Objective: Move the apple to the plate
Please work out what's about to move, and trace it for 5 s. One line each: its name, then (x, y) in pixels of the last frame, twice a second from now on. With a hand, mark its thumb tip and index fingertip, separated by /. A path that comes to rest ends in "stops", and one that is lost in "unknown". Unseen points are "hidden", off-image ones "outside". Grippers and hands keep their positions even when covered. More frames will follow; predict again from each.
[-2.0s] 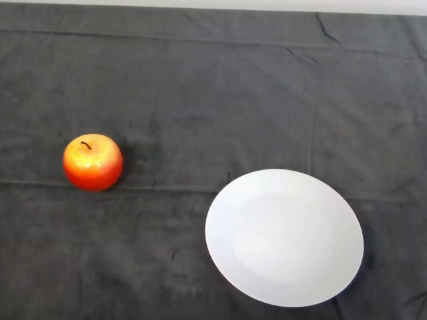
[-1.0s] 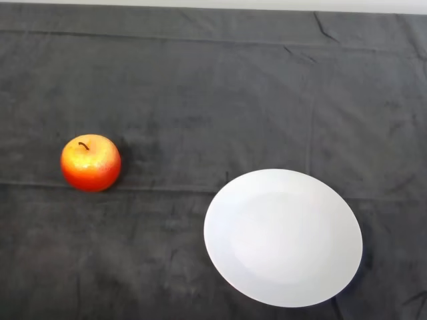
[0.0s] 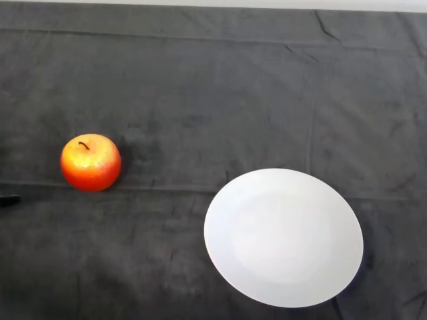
red and yellow apple: (92, 163) (92, 163) (92, 163) (93, 163) (103, 169) (107, 164) (119, 144) (183, 117) (237, 143) (274, 179) (280, 206)
black robot hand: (19, 199)/(0, 110) (63, 219)/(9, 109) (93, 225)/(59, 109) (110, 226)/(87, 109) (124, 206)/(126, 126) (127, 195)/(135, 133) (138, 179)/(145, 115) (198, 157)/(214, 85) (246, 186)/(275, 115) (277, 223)/(318, 155) (282, 251)/(325, 187)

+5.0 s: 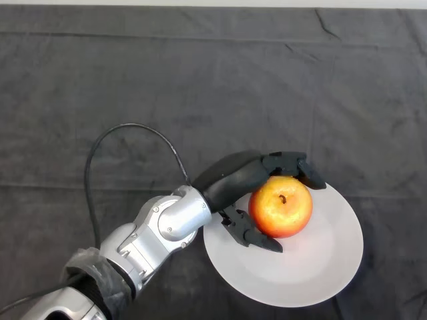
black robot hand: (282, 251)/(325, 187) (282, 253)/(330, 158) (258, 256)/(311, 127) (232, 226)/(273, 83) (191, 191)/(210, 31) (124, 177)/(109, 25) (73, 164)/(16, 19) (21, 171)/(0, 40) outside outside outside

